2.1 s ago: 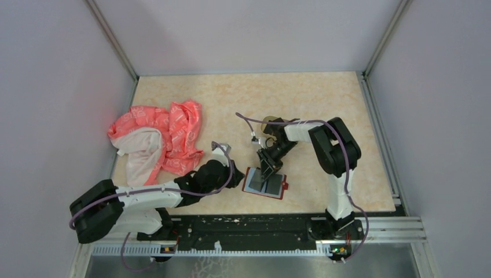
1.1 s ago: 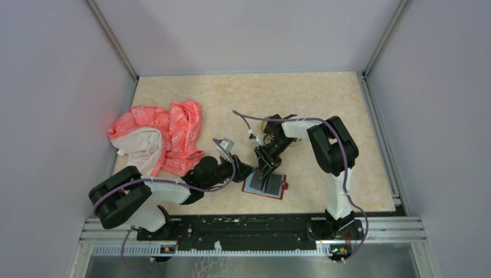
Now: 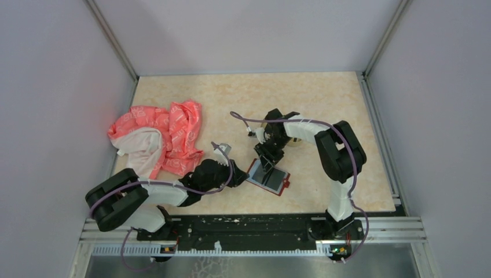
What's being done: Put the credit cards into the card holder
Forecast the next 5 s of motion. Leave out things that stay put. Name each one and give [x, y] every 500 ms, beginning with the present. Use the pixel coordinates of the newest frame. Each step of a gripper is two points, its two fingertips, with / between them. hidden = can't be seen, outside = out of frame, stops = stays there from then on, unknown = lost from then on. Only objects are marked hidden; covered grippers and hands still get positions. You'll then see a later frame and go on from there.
robot's right gripper: [264, 173]/[268, 170] [264, 173]/[269, 169] [266, 172]/[270, 168] [265, 174]/[269, 169] [265, 173]/[270, 166] [268, 171]/[273, 165] [270, 170]/[276, 164] [267, 169]/[272, 163] [261, 169]/[266, 163] [265, 157]/[267, 148] [275, 171]/[275, 171]

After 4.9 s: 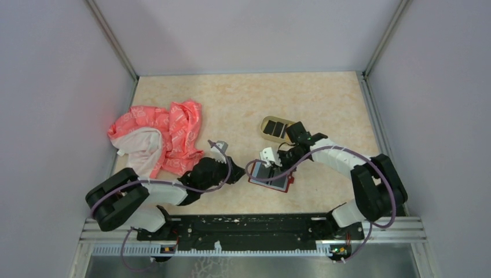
robot's left gripper: [243, 169]/[246, 170] [247, 172]/[249, 172] [250, 177]/[252, 177] [245, 177]/[247, 178] [243, 175]/[245, 176] [249, 174]/[251, 175] [253, 175]/[255, 175] [254, 178]/[257, 178] [256, 178]/[259, 178] [259, 177]/[262, 177] [264, 174]/[267, 175]

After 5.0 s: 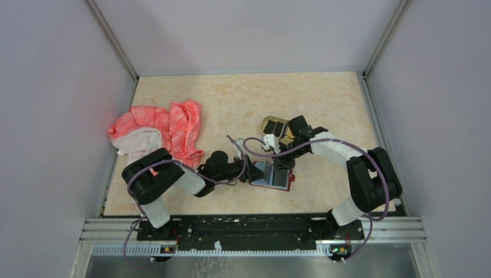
beige oval card tray: [282, 130] [282, 130] [282, 130] [282, 130] [282, 130] [281, 134] [274, 135] stops
robot's left gripper: [264, 174]/[267, 175] [276, 178]/[279, 179] [268, 167]/[272, 169] [230, 158]/[245, 163] [228, 165]/[242, 168] [229, 166]/[243, 169] [229, 167]/[242, 170] [229, 168]/[241, 171] stops
robot's right gripper: [274, 170]/[274, 166] [281, 155]/[282, 152] [281, 146]/[288, 135] [287, 125]/[299, 118] [300, 134]/[307, 133] [300, 127]/[301, 127] [283, 118]/[288, 113] [275, 120]/[287, 105] [273, 132]/[286, 122] [275, 133]/[288, 124] [275, 134]/[287, 127]

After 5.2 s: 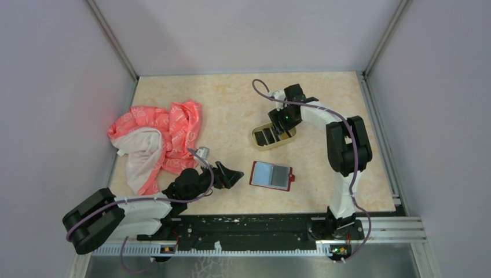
robot's left gripper: [231, 171]/[243, 173] [232, 172]/[243, 173] [233, 171]/[244, 173] [234, 171]/[245, 173] [235, 171]/[245, 173] [238, 171]/[248, 173] [254, 153]/[264, 153] [263, 142]/[271, 139] [270, 138]/[276, 135] [275, 134]/[279, 132] [278, 134]/[278, 134]

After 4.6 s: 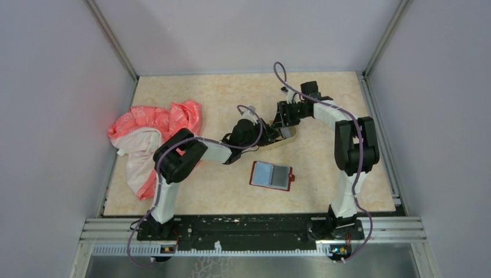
silver card with black stripe: [285, 132] [285, 132] [285, 132] [285, 131] [282, 132] [277, 132] [273, 132] [262, 140] [257, 159] [252, 161] [252, 161]
robot's left gripper: [276, 135]/[280, 133] [277, 134]/[277, 134] [276, 135]/[277, 134] [278, 136]/[278, 135] [280, 134]/[282, 132] [280, 133]/[280, 133] [275, 136]/[275, 136] [265, 139]/[265, 139] [258, 170]/[258, 170] [253, 166]/[253, 166] [254, 168]/[254, 168]
robot's right gripper: [271, 128]/[278, 127] [271, 128]/[279, 126] [274, 123]/[283, 121] [284, 120]/[294, 118] [288, 125]/[295, 123] [287, 126]/[294, 124] [287, 126]/[293, 124] [285, 121]/[292, 117] [276, 143]/[277, 130] [265, 170]/[261, 152] [260, 162]/[257, 150]

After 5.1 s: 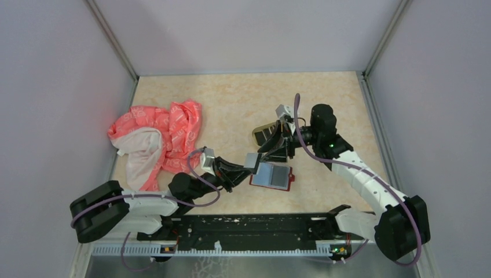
silver card with black stripe: [252, 162] [253, 166] [253, 172] [252, 177] [249, 180] [245, 178] [245, 177] [246, 180] [246, 181] [251, 182] [257, 183]
robot's left gripper: [254, 169]/[254, 169] [246, 163]/[252, 177] [246, 165]/[252, 176] [251, 174]/[252, 177] [246, 179]/[246, 179] [242, 174]/[242, 174] [240, 172]/[241, 176] [247, 178]/[247, 178] [245, 178]/[246, 180] [245, 178]/[245, 178] [251, 182]/[251, 182]
robot's right gripper: [259, 159]/[257, 152] [256, 160]/[256, 160] [255, 170]/[255, 169] [254, 172]/[254, 172] [256, 178]/[253, 166] [249, 182]/[247, 175] [248, 182]/[248, 181] [249, 186]/[249, 185] [250, 185]/[250, 185] [253, 184]/[252, 179] [271, 168]/[269, 154]

